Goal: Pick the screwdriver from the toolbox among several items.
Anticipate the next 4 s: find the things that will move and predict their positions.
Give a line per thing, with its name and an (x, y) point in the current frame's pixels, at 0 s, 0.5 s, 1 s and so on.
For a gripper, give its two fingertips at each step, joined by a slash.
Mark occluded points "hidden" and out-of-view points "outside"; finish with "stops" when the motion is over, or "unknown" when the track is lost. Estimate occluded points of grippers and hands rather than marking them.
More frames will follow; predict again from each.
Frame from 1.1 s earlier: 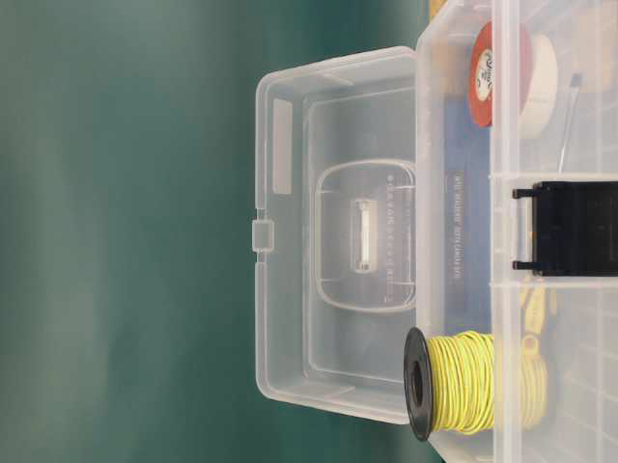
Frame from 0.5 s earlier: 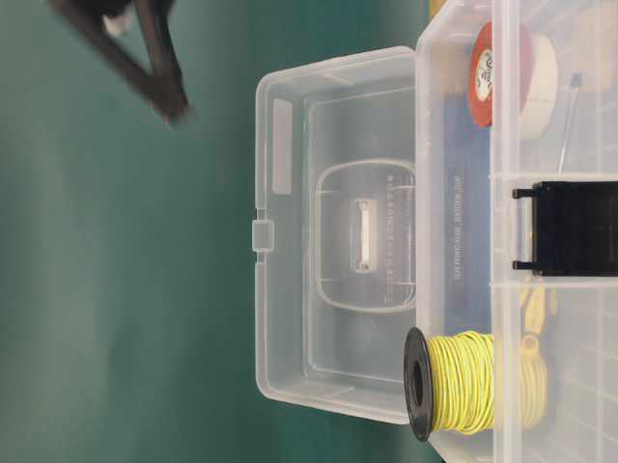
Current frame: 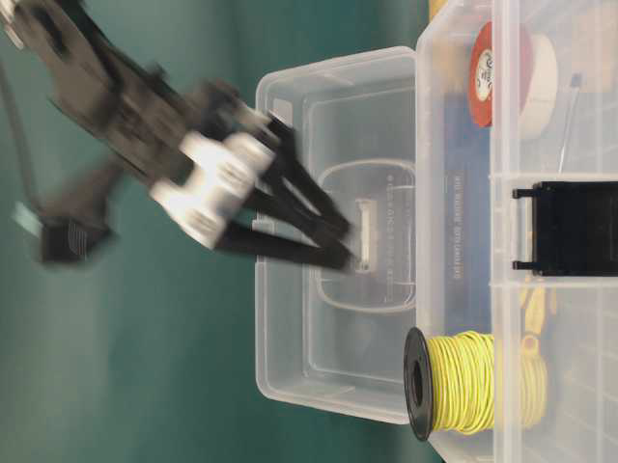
yellow and black screwdriver: (548, 231) (547, 230) (545, 228) (428, 211) (411, 197) (585, 198) hidden hidden hidden
black robot gripper: (354, 262)/(350, 233) (436, 267)/(428, 244) (518, 271)/(507, 254) (422, 256)/(418, 241) (401, 262)/(403, 244) (589, 287)/(583, 260) outside (373, 243)/(394, 236) outside

